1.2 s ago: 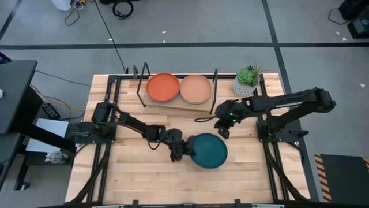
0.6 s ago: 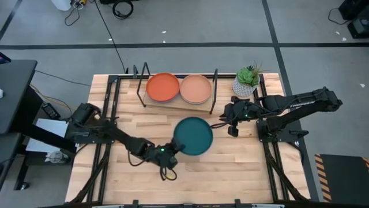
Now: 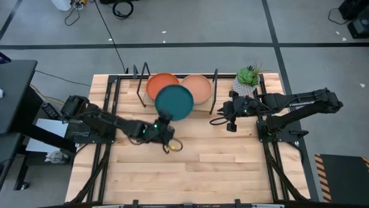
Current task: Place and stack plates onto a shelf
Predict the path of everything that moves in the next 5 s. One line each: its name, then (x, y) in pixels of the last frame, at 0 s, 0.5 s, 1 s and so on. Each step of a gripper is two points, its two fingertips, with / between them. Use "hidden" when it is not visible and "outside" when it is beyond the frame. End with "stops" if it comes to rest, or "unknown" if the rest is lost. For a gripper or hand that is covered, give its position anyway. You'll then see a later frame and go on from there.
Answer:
teal plate: (174, 102) (164, 86) (164, 88) (163, 86) stops
robot's left gripper: (173, 116)/(173, 117) (166, 98)/(166, 99) (168, 96)/(167, 99) (169, 95)/(168, 100) (173, 100)/(173, 105) (171, 110)/(171, 114) (161, 114)/(161, 117) (152, 115)/(152, 117) (146, 112)/(146, 114) (143, 109)/(143, 111) (144, 113)/(144, 114)
robot's right gripper: (217, 114)/(218, 112) (217, 114)/(217, 112) (217, 117)/(217, 114) (218, 120)/(219, 117) (220, 125)/(220, 123) (221, 124)/(221, 123) (226, 121)/(226, 120) (227, 118)/(227, 117) (226, 114)/(226, 114) stops

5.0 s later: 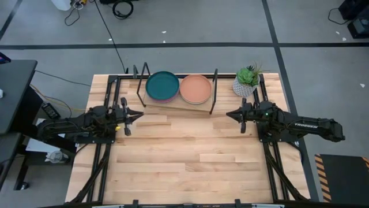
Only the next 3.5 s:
robot's left gripper: (144, 113)/(144, 114) (144, 120)/(144, 121) (145, 128)/(145, 128) stops

